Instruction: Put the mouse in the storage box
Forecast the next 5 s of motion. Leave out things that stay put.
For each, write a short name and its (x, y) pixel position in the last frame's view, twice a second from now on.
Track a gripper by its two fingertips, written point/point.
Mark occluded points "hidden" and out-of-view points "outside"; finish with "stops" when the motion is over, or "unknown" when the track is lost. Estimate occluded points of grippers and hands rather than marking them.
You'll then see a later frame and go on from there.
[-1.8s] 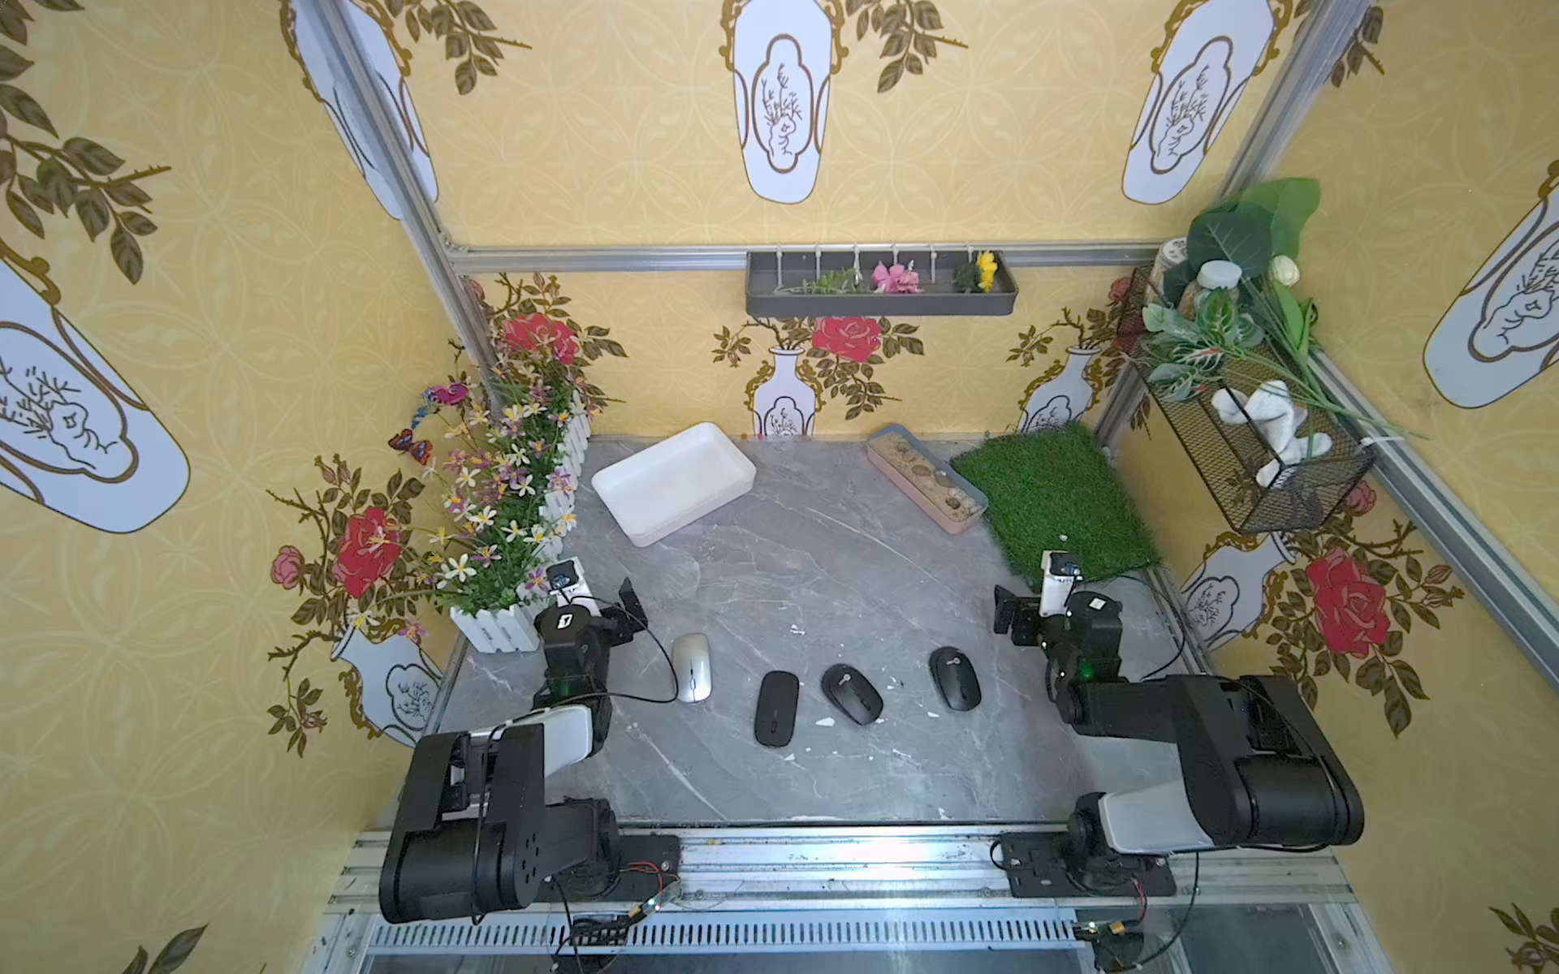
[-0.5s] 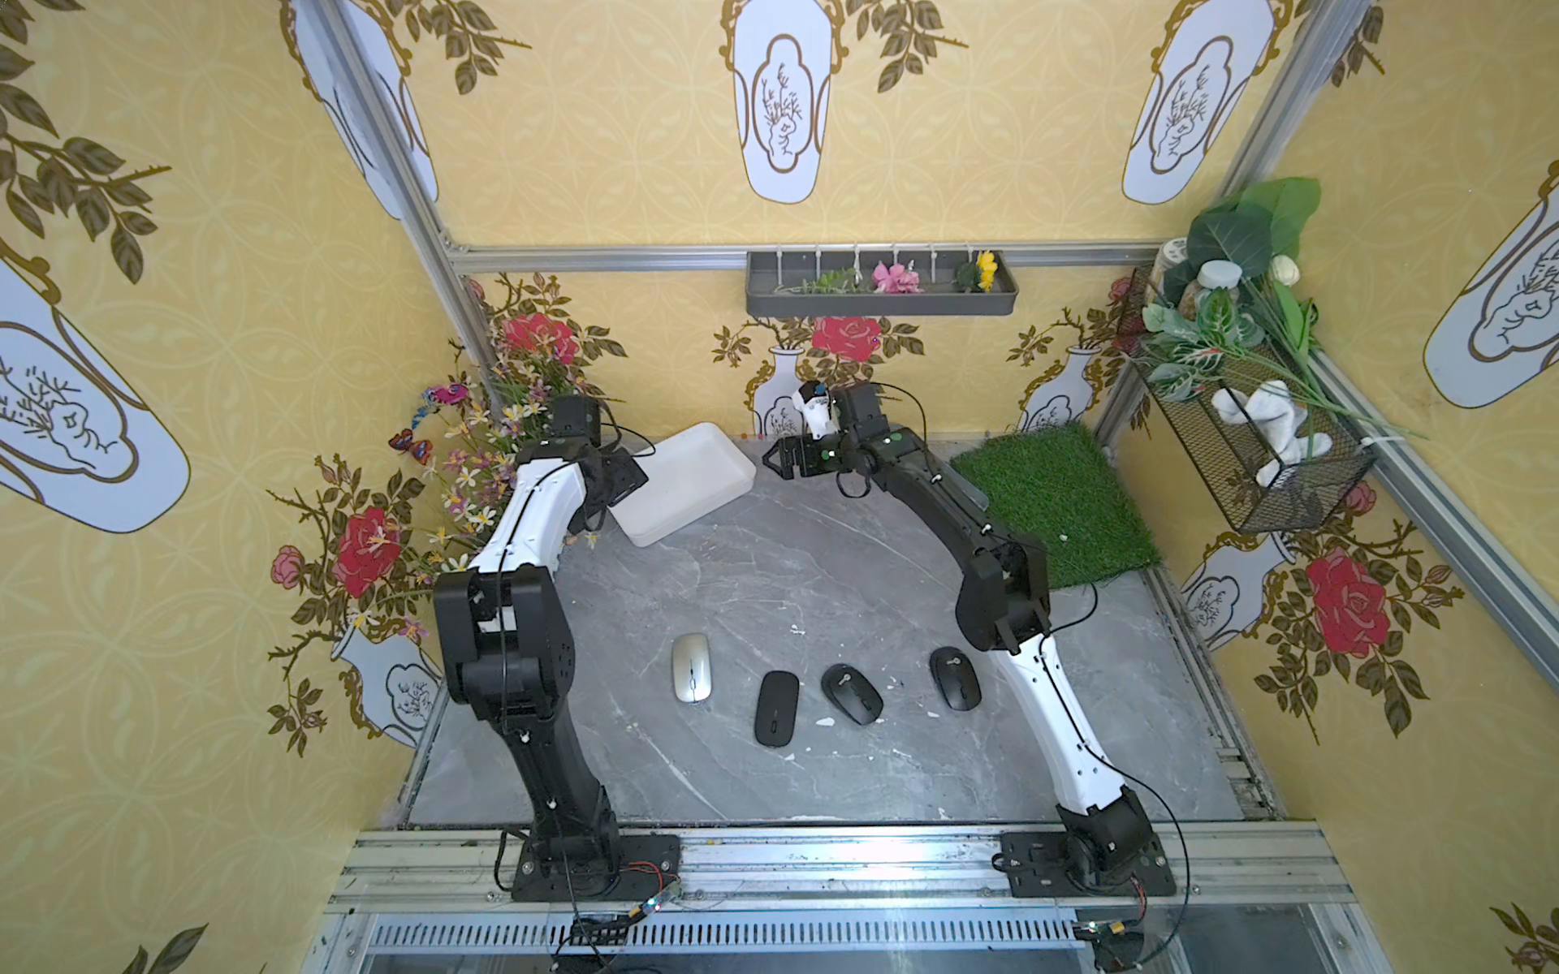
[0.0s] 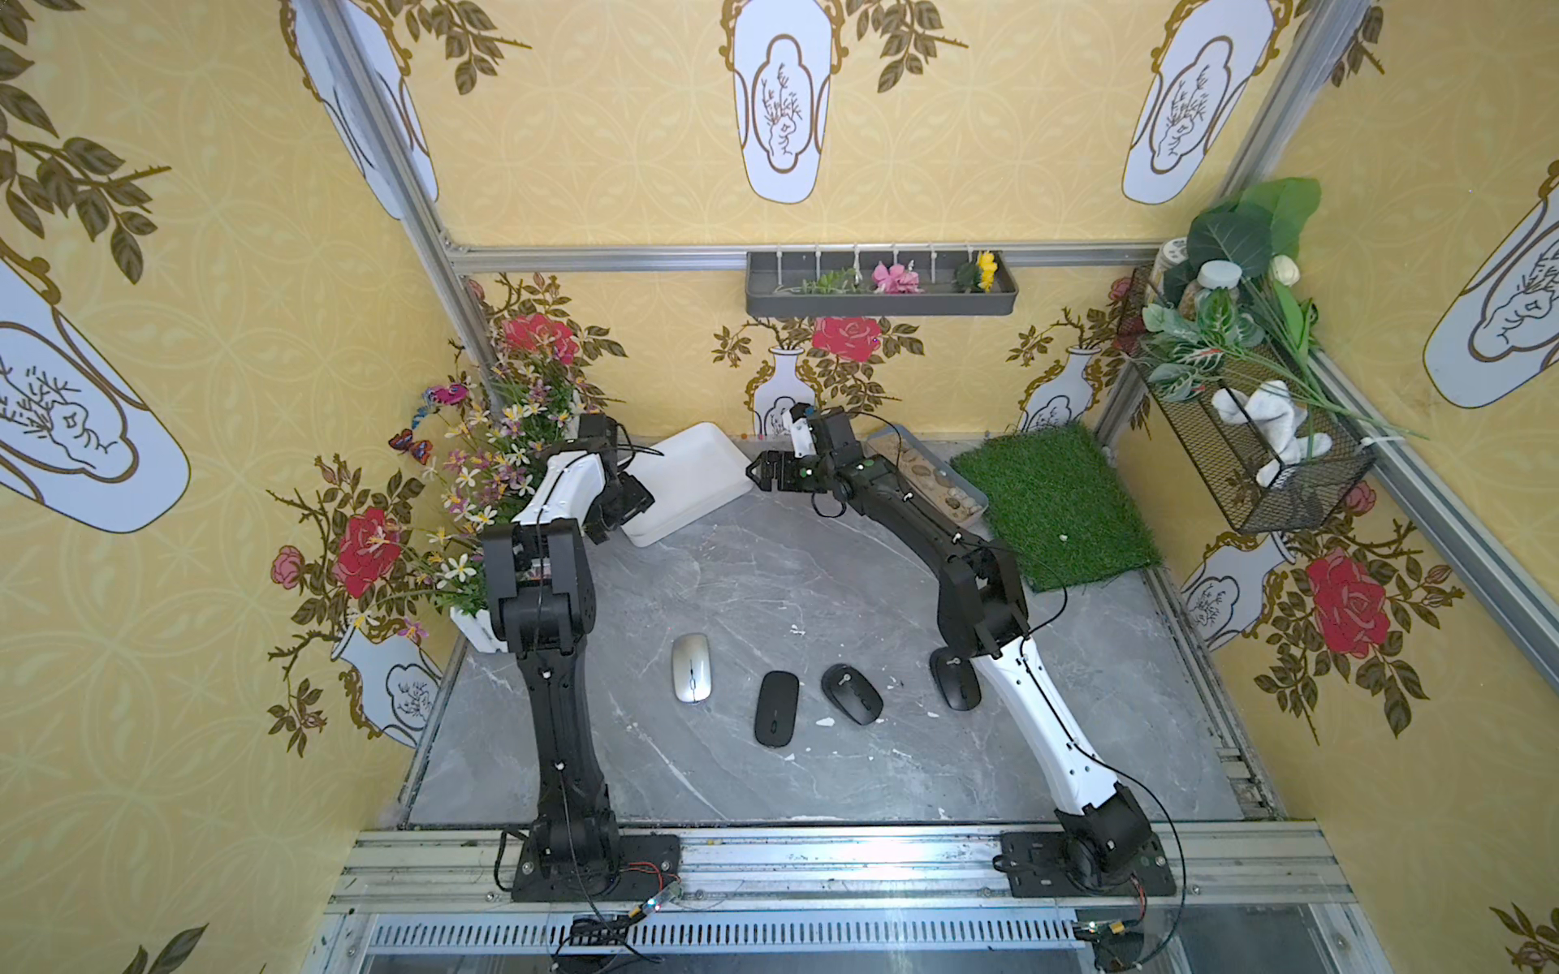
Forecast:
white storage box: (672, 482) (675, 480) (742, 501) (798, 532) (825, 569) (830, 584) stops
silver mouse: (692, 667) (692, 667) (692, 667) (692, 667) (692, 667) (692, 667) (692, 667) (692, 667) (694, 651) (699, 610) (741, 582)
left gripper: (609, 519)/(643, 494) (611, 514)/(631, 502) (662, 520)/(681, 514) (704, 540)/(724, 538) (728, 573)/(747, 570) (732, 585)/(755, 582) (694, 606)/(741, 599) (649, 653)/(719, 640) (660, 662)/(724, 649) (672, 619)/(725, 610) (716, 588)/(765, 583)
right gripper: (748, 470)/(770, 487) (772, 433)/(794, 450) (812, 470)/(834, 481) (850, 517)/(873, 523) (881, 560)/(904, 562) (893, 567)/(920, 570) (891, 587)/(935, 586) (887, 619)/(948, 612) (883, 620)/(944, 611) (881, 612)/(941, 604) (889, 604)/(951, 598)

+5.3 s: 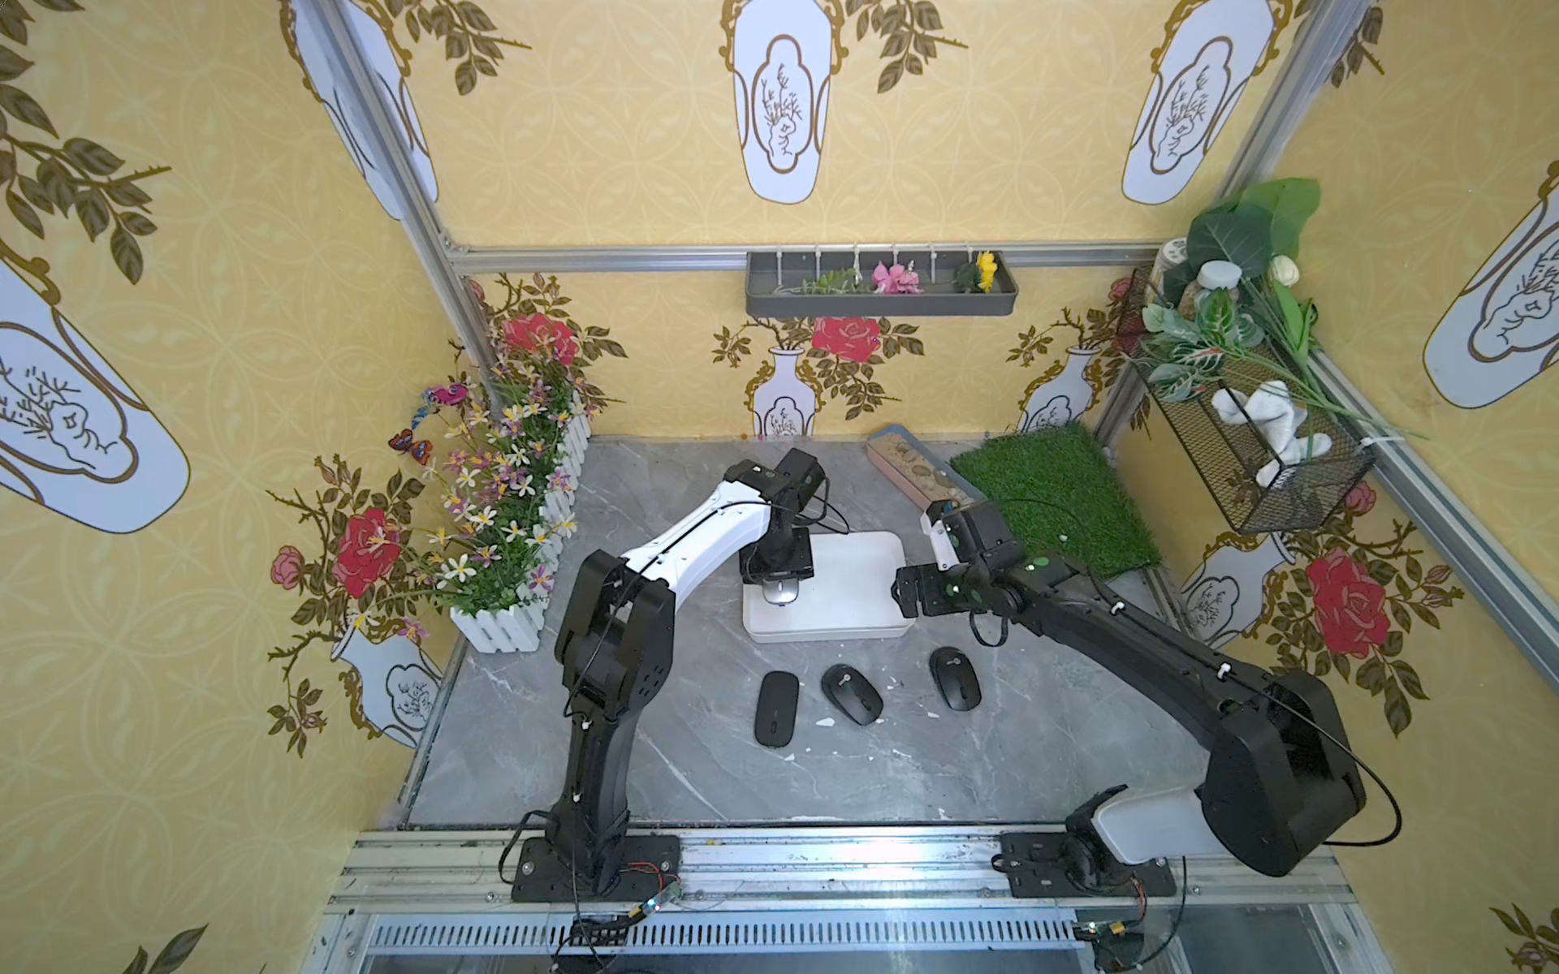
rounded black mouse: (955, 677) (955, 677) (955, 677) (953, 666) (949, 635) (945, 604) (887, 575) (894, 590) stops
left gripper: (755, 575)/(804, 572) (751, 593)/(798, 590) (740, 573)/(808, 569) (721, 566)/(800, 553) (720, 575)/(797, 563) (719, 584)/(794, 572) (716, 587)/(789, 575) (711, 588)/(785, 579) (694, 599)/(770, 592) (675, 633)/(752, 628) (669, 648)/(748, 643)
right gripper: (899, 599)/(962, 594) (905, 607)/(968, 602) (922, 638)/(985, 633) (930, 655)/(989, 650) (926, 627)/(980, 622) (923, 599)/(972, 594) (865, 572)/(913, 567) (866, 584)/(921, 579) (855, 582)/(926, 572) (848, 683)/(910, 657) (823, 712)/(881, 681)

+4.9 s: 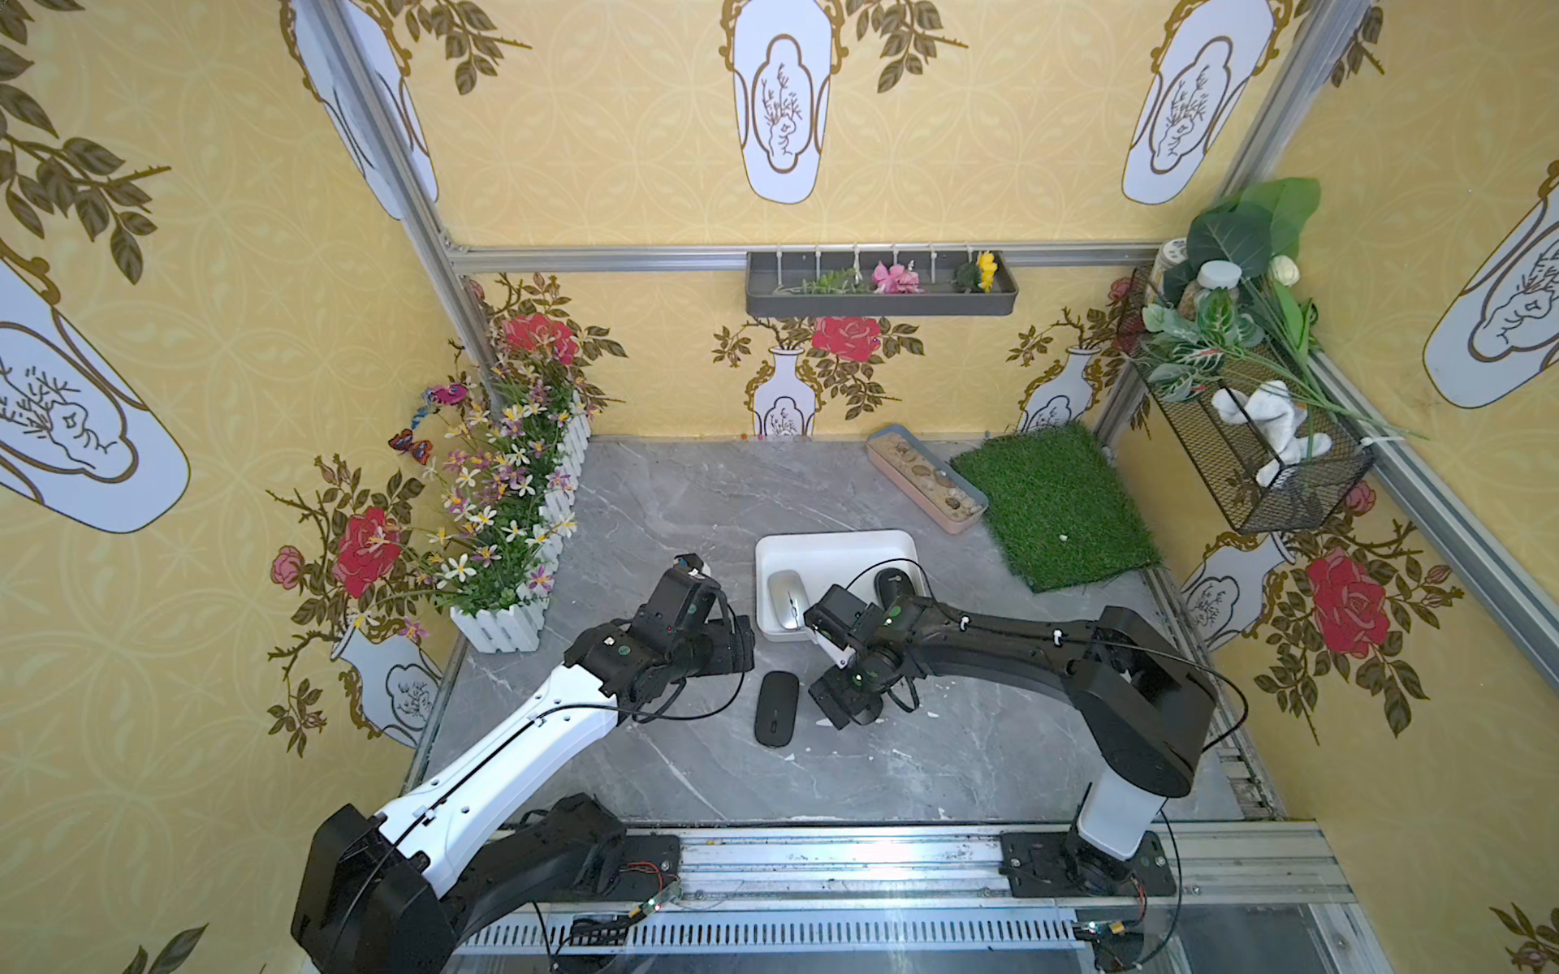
rounded black mouse: (850, 694) (850, 694) (850, 696) (850, 696) (849, 693) (838, 644) (831, 581) (850, 591) (870, 601) stops
left gripper: (670, 645)/(748, 640) (667, 657)/(748, 653) (670, 655)/(748, 650) (667, 657)/(745, 653) (667, 657)/(745, 653) (670, 652)/(749, 646) (676, 644)/(756, 638) (678, 649)/(757, 645) (680, 653)/(758, 653) (738, 672)/(811, 679) (741, 696)/(806, 704)
right gripper: (823, 713)/(882, 682) (823, 706)/(877, 679) (816, 679)/(867, 660) (828, 704)/(877, 679) (825, 701)/(873, 679) (815, 647)/(862, 630) (806, 575)/(858, 565) (817, 569)/(877, 559) (828, 562)/(896, 553) (879, 601)/(940, 592) (882, 597)/(940, 587)

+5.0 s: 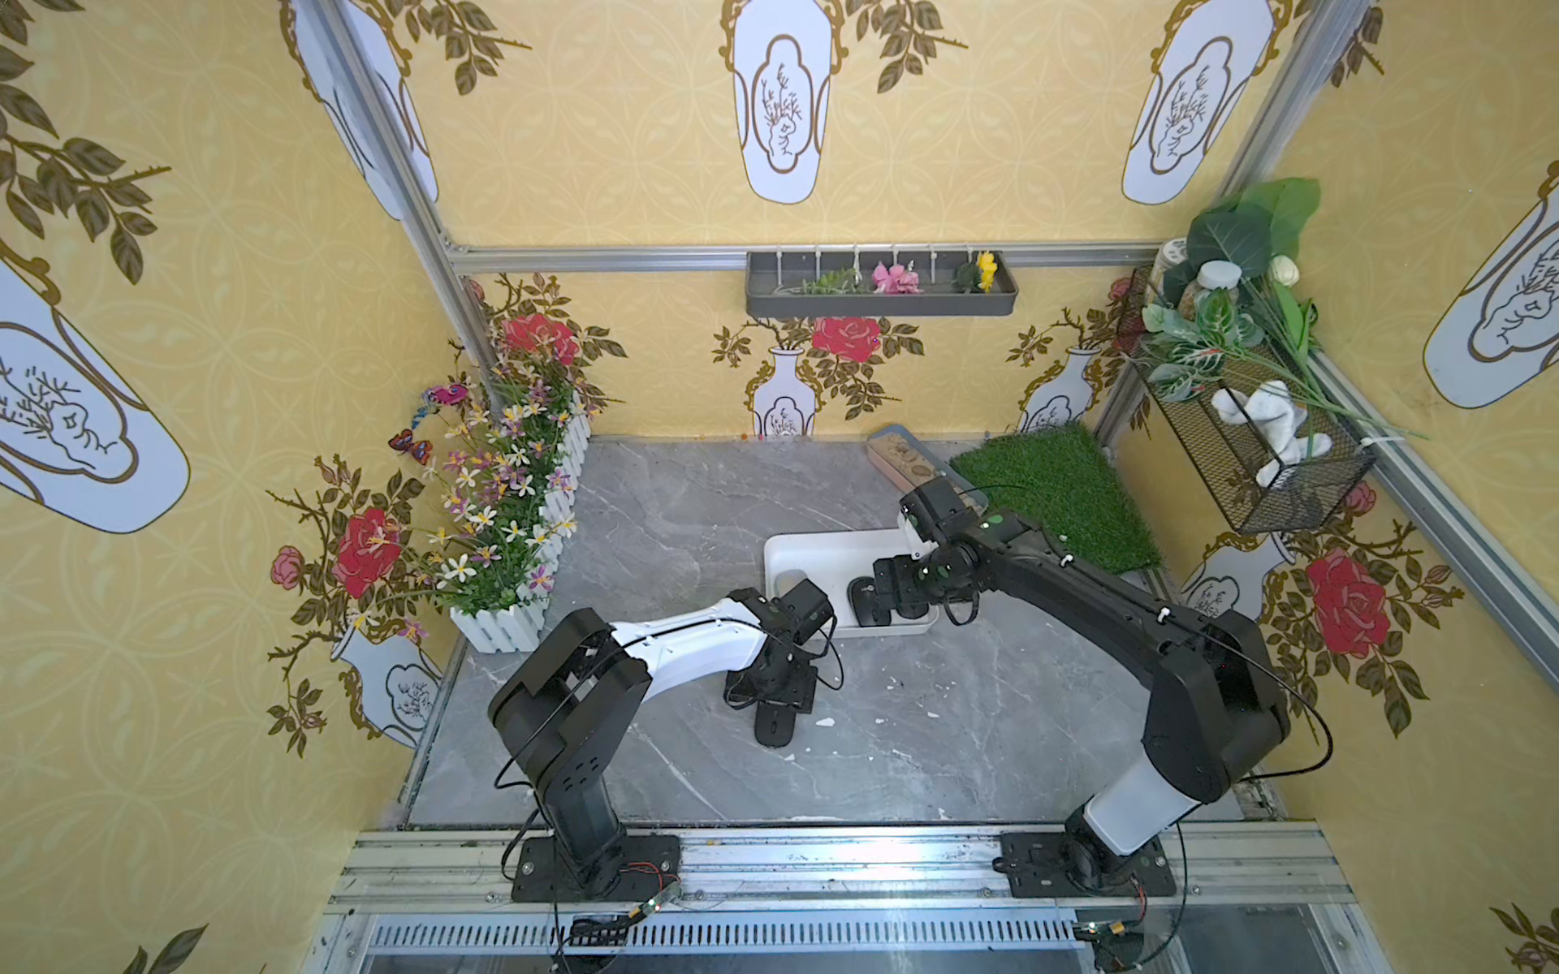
flat black mouse: (775, 709) (778, 699) (805, 626) (839, 566) (826, 594) stops
left gripper: (741, 696)/(806, 704) (753, 689)/(805, 696) (778, 619)/(831, 623) (815, 561)/(865, 559) (804, 587)/(850, 584) (804, 587)/(850, 584) (796, 567)/(862, 565) (648, 580)/(748, 577) (594, 620)/(682, 610) (555, 625)/(642, 607) (546, 603)/(635, 589)
right gripper: (882, 597)/(940, 587) (883, 589)/(942, 580) (896, 572)/(960, 568) (928, 558)/(994, 558) (928, 558)/(994, 558) (923, 558)/(989, 558) (923, 558)/(989, 558) (960, 577)/(1033, 577) (996, 614)/(1071, 614) (1014, 610)/(1093, 611) (1004, 594)/(1085, 595)

